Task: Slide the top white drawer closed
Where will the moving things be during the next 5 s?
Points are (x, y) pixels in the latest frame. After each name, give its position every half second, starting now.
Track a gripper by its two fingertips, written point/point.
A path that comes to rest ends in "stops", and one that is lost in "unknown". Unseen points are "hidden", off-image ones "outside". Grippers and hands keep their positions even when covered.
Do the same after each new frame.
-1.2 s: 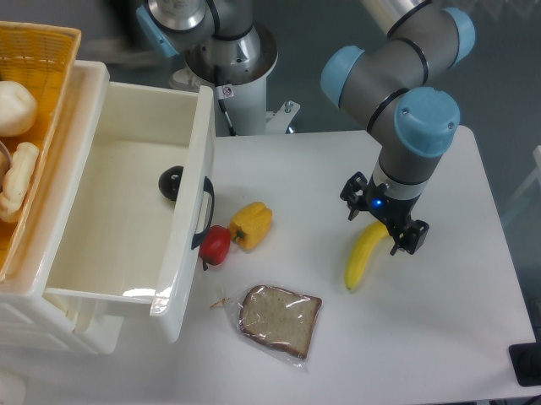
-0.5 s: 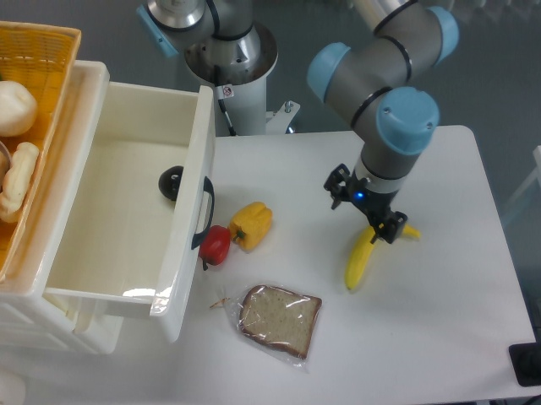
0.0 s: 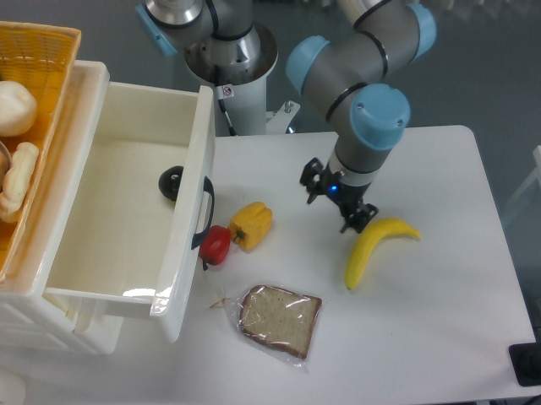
top white drawer: (130, 209) (130, 209) (130, 209) (130, 209) (130, 209) (120, 208) (103, 207) (78, 206) (53, 204) (33, 203) (33, 203)
black round object: (174, 183) (174, 183) (174, 183) (174, 183) (174, 183) (166, 182) (151, 180) (128, 178) hidden hidden hidden
gripper: (347, 226)/(313, 197) (266, 235)/(265, 234) (233, 220)/(233, 220) (226, 217)/(226, 217) (223, 217)/(223, 217) (215, 214)/(215, 214) (194, 210)/(194, 210) (168, 209)/(168, 209) (142, 207)/(142, 207) (122, 213)/(122, 213) (164, 233)/(123, 208)

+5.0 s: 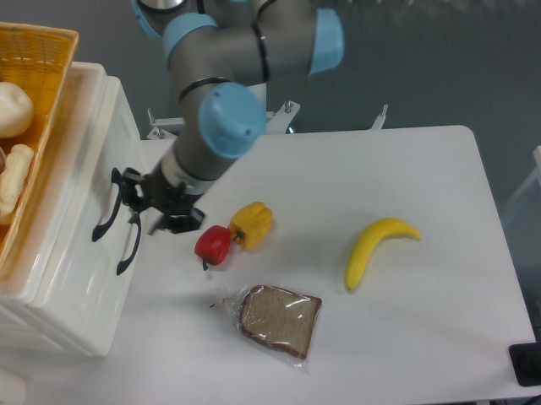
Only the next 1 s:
gripper: (164, 233)/(123, 208) (299, 262)/(251, 239) (392, 264)/(348, 238)

